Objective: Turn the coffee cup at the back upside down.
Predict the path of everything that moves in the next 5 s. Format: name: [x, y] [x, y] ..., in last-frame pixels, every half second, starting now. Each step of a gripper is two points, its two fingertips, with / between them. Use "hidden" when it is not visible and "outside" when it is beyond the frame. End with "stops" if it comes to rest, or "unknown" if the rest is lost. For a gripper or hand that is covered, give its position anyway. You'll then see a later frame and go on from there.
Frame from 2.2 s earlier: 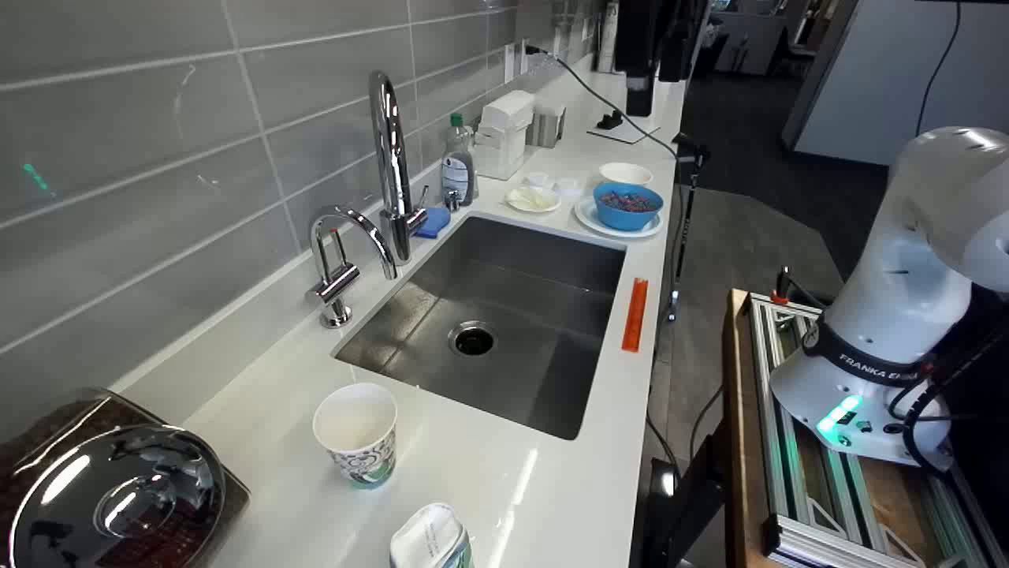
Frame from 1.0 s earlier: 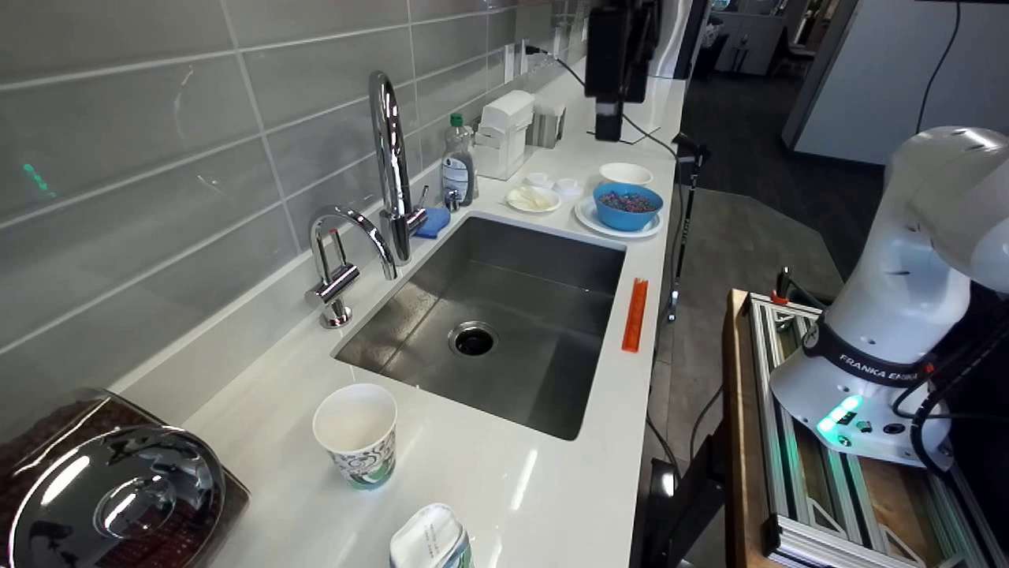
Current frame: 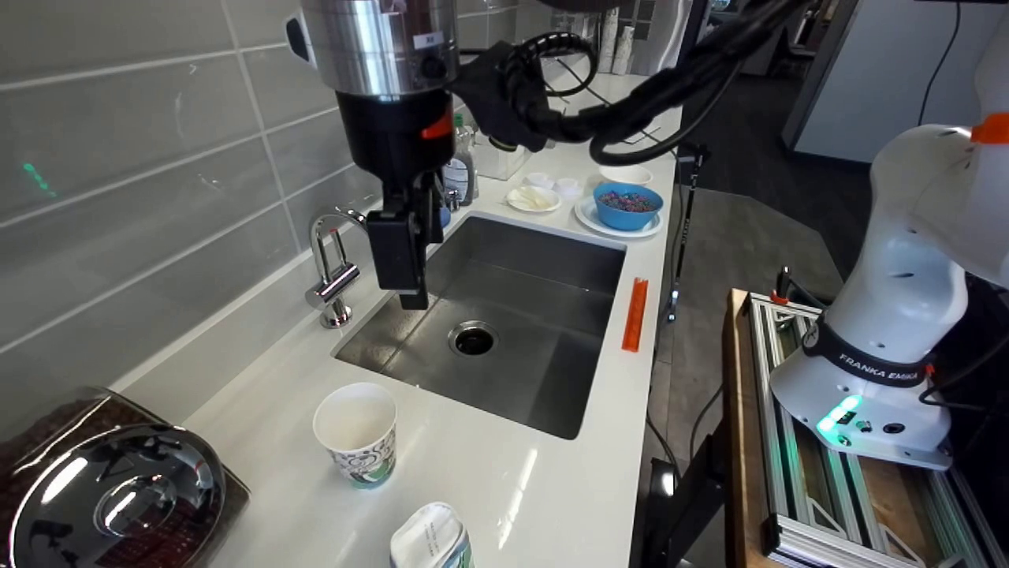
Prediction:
patterned paper coffee cup: [358, 435] [358, 435] [358, 435] [358, 435] [358, 435] [358, 435] [360, 435] [370, 440] [388, 454] [405, 464] [413, 483]
gripper: [430, 241]/[416, 302] [423, 249]/[409, 310] [378, 316]/[357, 381] [392, 338]/[370, 401] [405, 353]/[382, 417] [405, 359]/[377, 421] [406, 367]/[380, 429] [417, 369]/[395, 433] [448, 364]/[430, 427] [469, 374]/[457, 438] [481, 373]/[472, 437]

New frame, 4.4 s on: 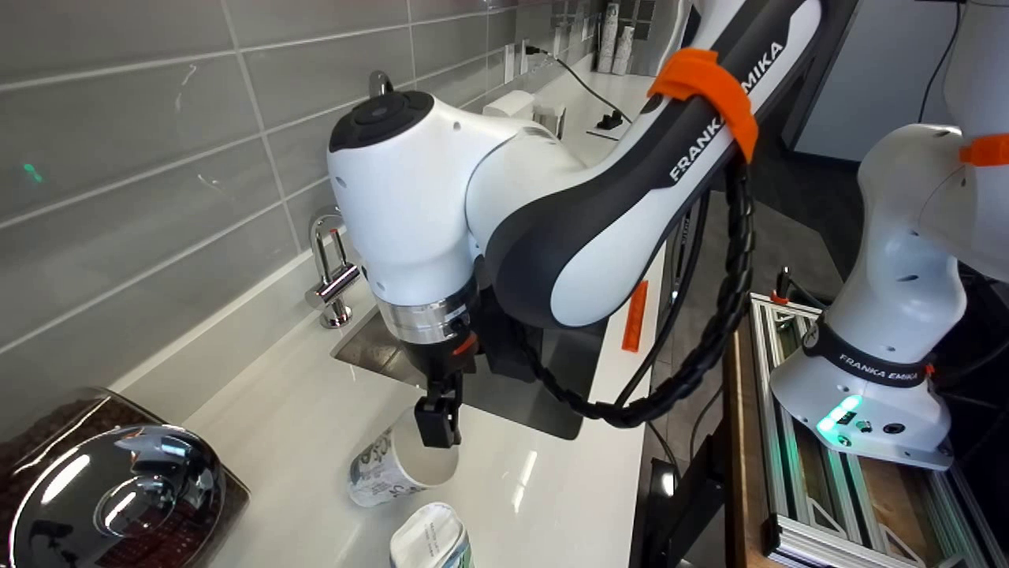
patterned paper coffee cup: [404, 461] [411, 479] [417, 492] [419, 495] [419, 495] [419, 495] [419, 495] [419, 495] [419, 495] [419, 495] [405, 495]
gripper: [466, 372]/[452, 436] [479, 373]/[469, 438] [484, 368]/[477, 431] [448, 342]/[442, 405] [402, 361]/[405, 427] [371, 416]/[381, 488] [362, 429]/[373, 502] [369, 436]/[382, 509] [380, 450]/[394, 521] [394, 464]/[411, 533] [398, 482]/[408, 523]

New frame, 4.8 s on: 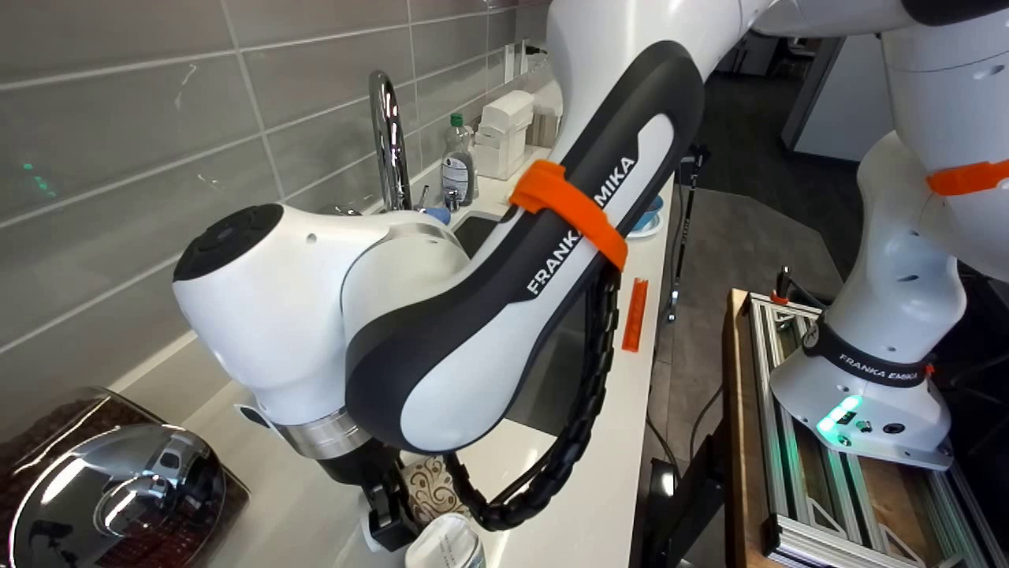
patterned paper coffee cup: [418, 495] [386, 494] [355, 492] [328, 488] [319, 474] [311, 460] [297, 455] [297, 462] [328, 491] [340, 498] [345, 499]
gripper: [399, 476]/[412, 528] [392, 482]/[400, 522] [345, 480]/[348, 529] [314, 465]/[311, 514] [312, 447]/[306, 496] [298, 431]/[289, 481] [285, 426]/[275, 477] [283, 431]/[272, 484] [292, 421]/[278, 498] [298, 437]/[287, 519] [315, 464]/[313, 548]

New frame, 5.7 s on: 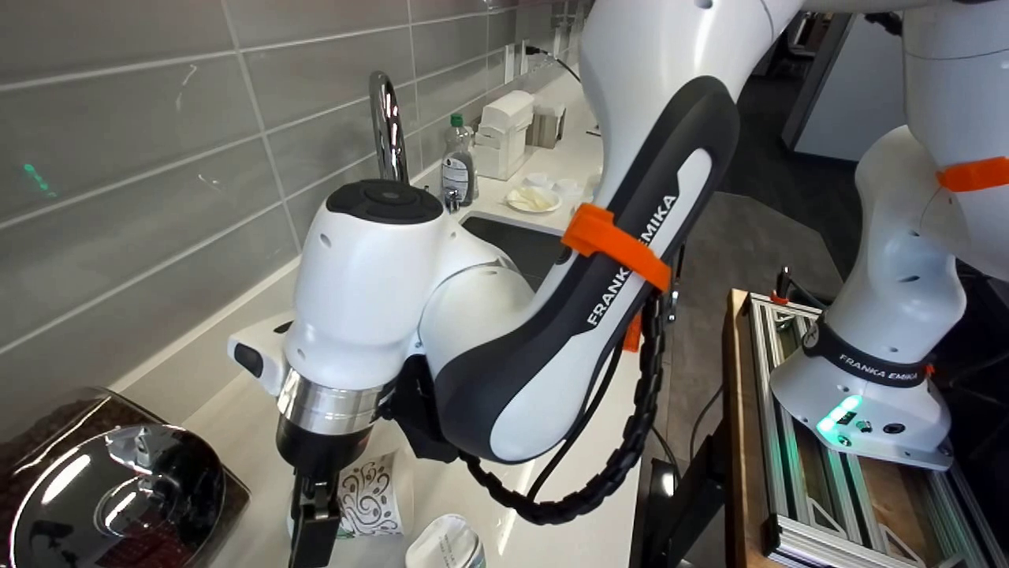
patterned paper coffee cup: [347, 499] [349, 497] [350, 495] [352, 494] [354, 496] [354, 496] [350, 488] [347, 480] [347, 472] [358, 491] [361, 496]
gripper: [303, 474]/[303, 557] [296, 482]/[301, 565] [293, 487]/outside [284, 478]/[301, 555] [294, 469]/[323, 537] [300, 480]/[334, 545] [308, 499]/[338, 551] [289, 480]/[313, 534] [289, 468]/[311, 523] [295, 471]/[328, 534] [316, 487]/[354, 542]

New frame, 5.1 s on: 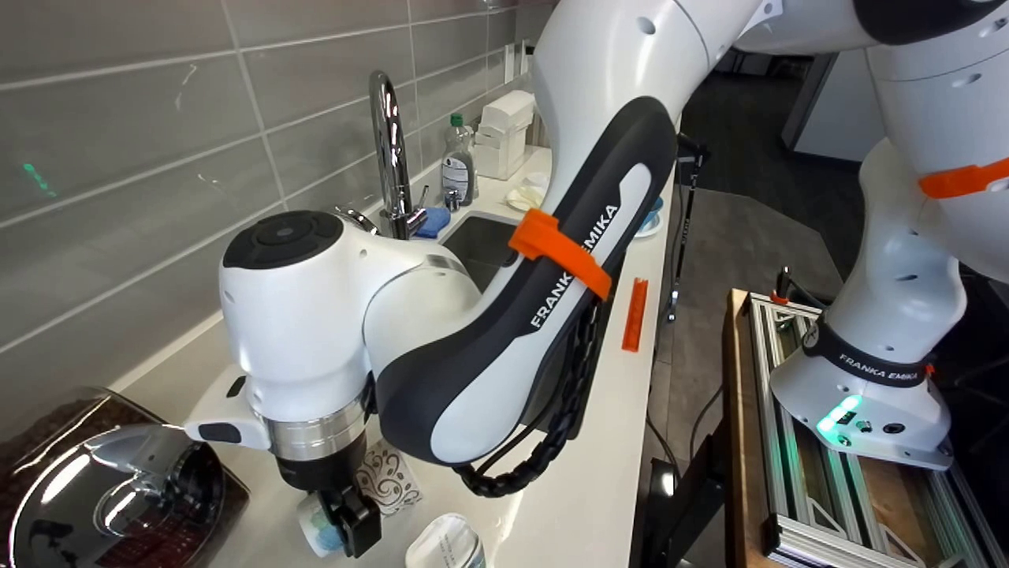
patterned paper coffee cup: [361, 497] [336, 496] [323, 487] [327, 465] [323, 446] [297, 433] [291, 431] [291, 441] [289, 445] [295, 459] [302, 472]
gripper: [319, 492]/[355, 543] [306, 507]/[330, 546] [275, 482]/[287, 524] [287, 446]/[293, 488] [282, 436]/[284, 479] [254, 413]/[250, 457] [251, 405]/[245, 450] [250, 418]/[244, 464] [246, 418]/[238, 464] stops

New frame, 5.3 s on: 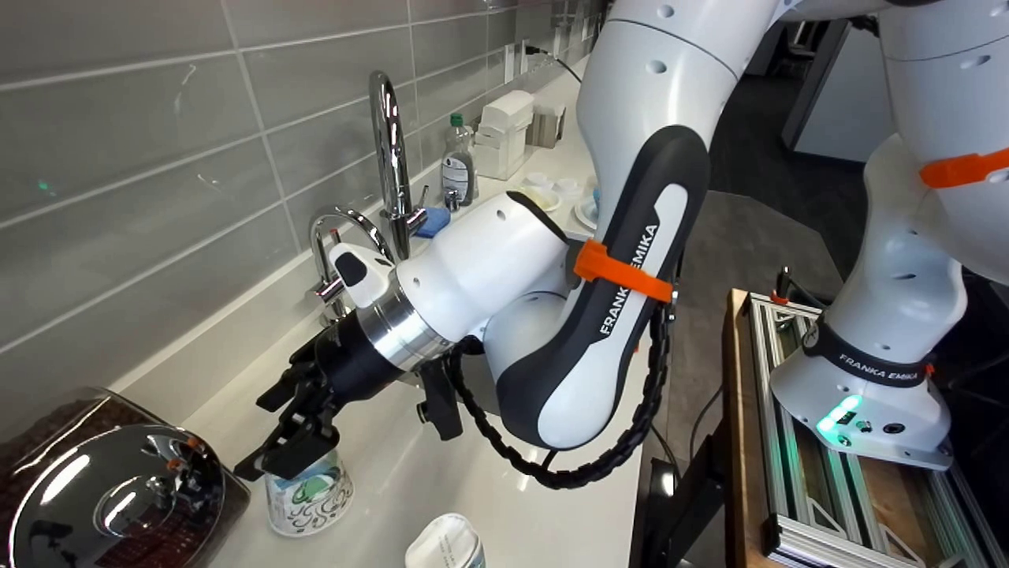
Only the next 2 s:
gripper: [262, 411]/[245, 475] [276, 407]/[256, 478] [265, 375]/[238, 445] [312, 353]/[283, 417] [366, 341]/[346, 404]

